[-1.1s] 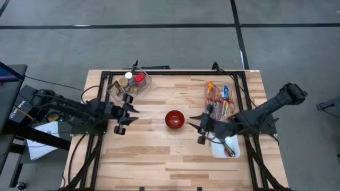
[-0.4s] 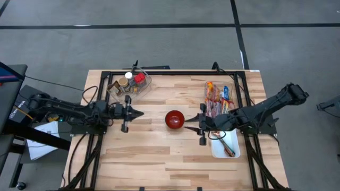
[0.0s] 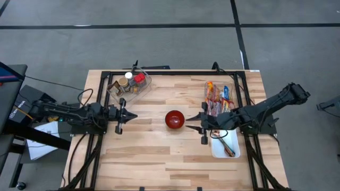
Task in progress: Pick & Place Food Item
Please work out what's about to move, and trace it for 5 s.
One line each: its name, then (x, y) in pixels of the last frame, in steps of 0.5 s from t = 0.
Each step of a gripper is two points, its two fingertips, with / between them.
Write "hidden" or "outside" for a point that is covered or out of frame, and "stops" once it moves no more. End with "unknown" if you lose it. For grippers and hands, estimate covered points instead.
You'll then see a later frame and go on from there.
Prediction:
robot's right gripper: (186, 125)/(186, 120) (191, 127)/(191, 122) (208, 122)/(208, 117) (214, 118)/(214, 114) (216, 119)/(215, 115) (215, 121)/(215, 117) (213, 114)/(213, 110) stops

